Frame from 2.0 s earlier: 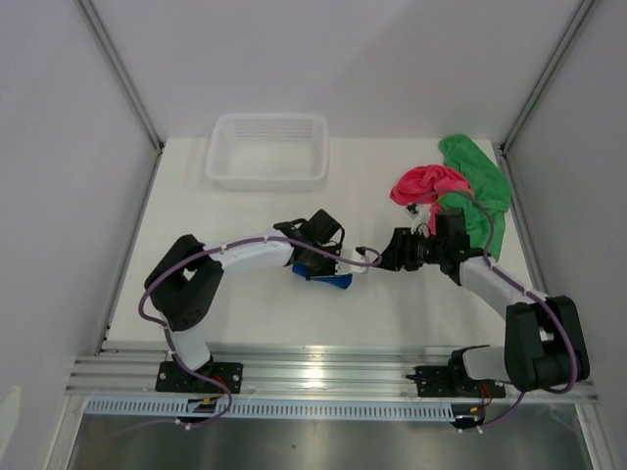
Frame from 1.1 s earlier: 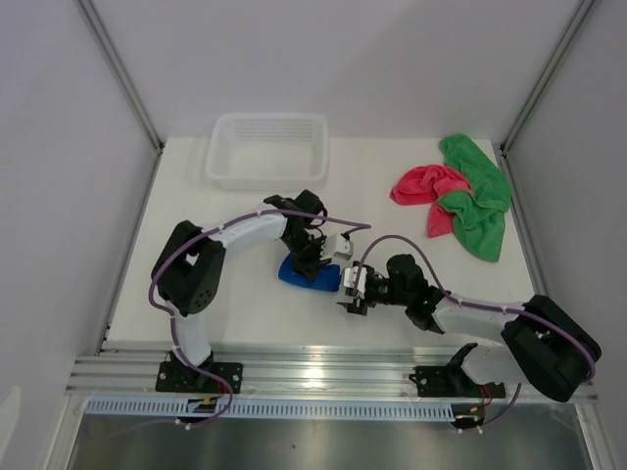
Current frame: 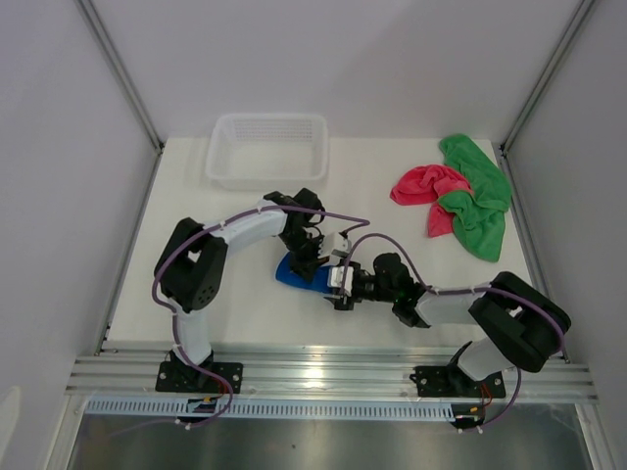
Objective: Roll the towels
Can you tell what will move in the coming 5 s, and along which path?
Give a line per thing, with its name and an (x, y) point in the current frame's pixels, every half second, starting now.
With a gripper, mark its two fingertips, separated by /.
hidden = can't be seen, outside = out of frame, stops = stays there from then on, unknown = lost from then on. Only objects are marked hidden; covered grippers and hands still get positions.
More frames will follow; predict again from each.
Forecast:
blue towel: (306, 274) (304, 274) (305, 276) (307, 281) (311, 278) (315, 280) (317, 282) (319, 281) (308, 233) (257, 151) (241, 143)
robot's left gripper: (311, 281)/(311, 281) (311, 281)/(311, 281) (309, 276)/(308, 289) (303, 259)/(301, 281) (303, 251)/(298, 281) (312, 261)/(303, 291) (314, 268)/(308, 289) (314, 274)/(313, 282) (303, 236)/(306, 242) (239, 124)/(246, 127) (233, 156)/(240, 158)
robot's right gripper: (323, 296)/(326, 271) (320, 290)/(322, 275) (322, 283)/(323, 282) (322, 287)/(322, 286) (327, 281)/(327, 280) (328, 280)/(328, 280) (332, 282)/(332, 281) (336, 284)/(344, 268) (356, 250)/(372, 231) (354, 223)/(372, 207) (347, 213)/(367, 198)

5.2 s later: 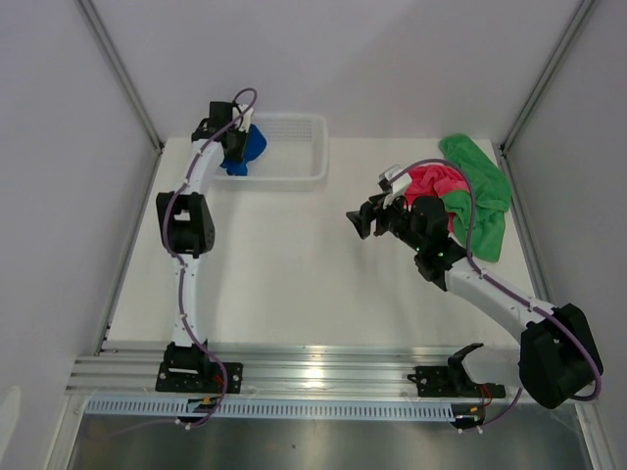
blue towel: (242, 151) (234, 159) (225, 166) (224, 168) (224, 169) (228, 168) (252, 167) (283, 169) stops
white plastic basket: (267, 152) (262, 155) (253, 161) (249, 161) (245, 162) (245, 162) (246, 162) (248, 163) stops
robot's left gripper: (235, 156)/(241, 158) (232, 174)/(238, 175) (220, 177)/(227, 177) (213, 175)/(220, 177) (217, 181)/(224, 183) (216, 181)/(221, 181) (260, 179)/(265, 180) (278, 181)/(283, 181) (280, 187)/(285, 186) (278, 186)/(289, 184) (273, 188)/(292, 184)
robot's right gripper: (347, 213)/(368, 199) (352, 210)/(374, 196) (354, 208)/(376, 194) (357, 207)/(380, 194) (361, 206)/(385, 193) (364, 206)/(389, 193) (364, 207)/(389, 194) (370, 207)/(396, 194) (374, 212)/(400, 200) stops

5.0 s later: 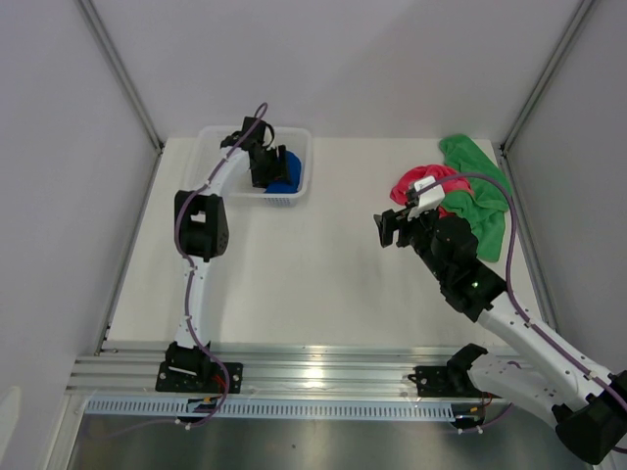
green towel: (477, 198) (477, 198) (477, 198) (477, 198) (477, 198) (477, 197) (476, 177) (427, 146) (324, 281) (327, 294) (327, 294)
robot's left gripper: (273, 188)/(291, 184) (270, 177)/(291, 173) (260, 146)/(284, 147) (258, 111)/(286, 133) (263, 216)/(273, 228) (265, 220)/(279, 234) (264, 222)/(279, 236) (263, 194)/(280, 208) (250, 183)/(269, 197) (275, 269)/(284, 288) (282, 294)/(287, 314)
robot's right gripper: (376, 215)/(404, 203) (375, 215)/(404, 203) (383, 209)/(419, 196) (471, 186)/(494, 196) (458, 222)/(478, 229) (463, 231)/(464, 231) (480, 189)/(480, 189) (421, 79)/(421, 79) (361, 216)/(361, 216) (393, 245)/(407, 248) (373, 258)/(390, 257)

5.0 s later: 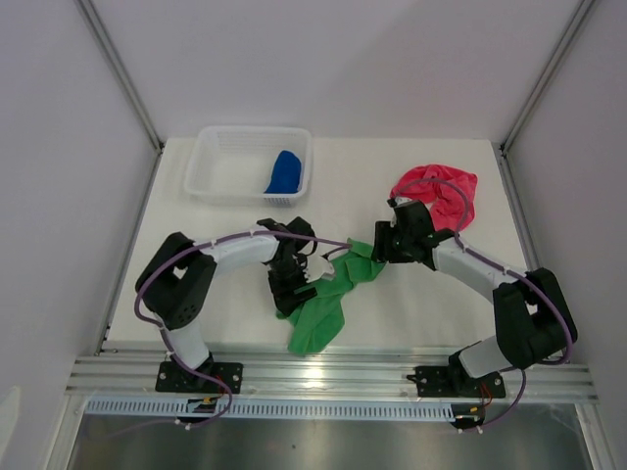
green towel: (327, 294) (324, 280) (366, 211) (354, 233) (342, 267) (333, 273) (332, 273) (331, 273) (329, 271) (332, 271) (339, 271)
robot's left gripper: (282, 295)/(288, 315) (287, 275)/(287, 275) (311, 157)/(311, 157) (296, 196)/(296, 196) (274, 231)/(274, 231) (295, 209)/(305, 233) (263, 285)/(265, 306) (270, 290)/(273, 312) (274, 295)/(274, 295) (259, 274)/(259, 274) (256, 274)/(256, 274)
robot's right gripper: (373, 257)/(389, 257) (383, 247)/(383, 247) (413, 229)/(413, 229) (424, 243)/(424, 243) (419, 261)/(419, 261) (411, 241)/(425, 251) (388, 299)/(404, 300) (377, 313)/(393, 309) (387, 308)/(387, 308) (379, 244)/(379, 244) (392, 201)/(408, 208)

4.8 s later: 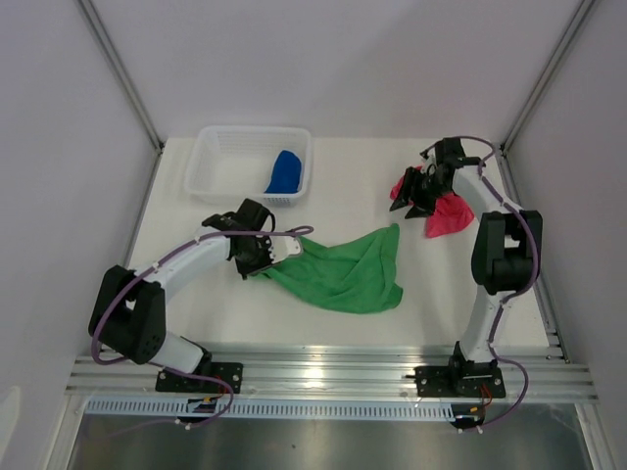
green towel: (339, 271) (339, 271) (333, 264) (316, 245) (315, 197) (314, 226) (309, 254) (312, 254) (315, 255) (334, 243) (345, 193)
robot's left gripper: (256, 274)/(256, 274) (257, 276)/(257, 276) (258, 274)/(258, 274) (254, 262)/(254, 262) (230, 176)/(230, 176) (244, 260)/(246, 275) (238, 270)/(245, 285) (221, 293)/(225, 313) (219, 302)/(219, 302) (228, 213)/(228, 213) (221, 167)/(221, 167)
robot's right gripper: (391, 210)/(405, 217) (406, 267)/(411, 269) (396, 291)/(405, 294) (396, 281)/(396, 281) (429, 139)/(429, 139) (412, 230)/(412, 230) (407, 244)/(407, 244) (413, 255)/(413, 255) (419, 256)/(419, 256) (447, 213)/(447, 213) (476, 148)/(476, 148)

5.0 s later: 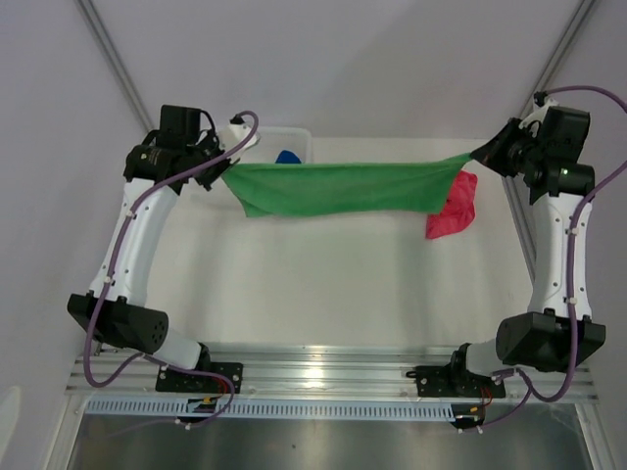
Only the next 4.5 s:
green towel: (346, 188) (333, 243) (327, 273) (325, 271) (325, 264) (325, 261) stops
robot's left gripper: (220, 171)/(220, 171) (215, 262)/(215, 262) (209, 311)/(209, 311) (218, 274)/(218, 274) (223, 253)/(223, 253) (222, 245)/(222, 245) (220, 241)/(225, 244) (216, 225)/(226, 230) (225, 269)/(233, 274) (220, 270)/(232, 278)
robot's right gripper: (474, 154)/(474, 154) (437, 266)/(437, 266) (433, 302)/(433, 302) (430, 267)/(430, 267) (426, 236)/(426, 236) (427, 240)/(427, 240) (424, 234)/(430, 237) (426, 214)/(429, 215) (413, 265)/(413, 265) (421, 262)/(427, 265)

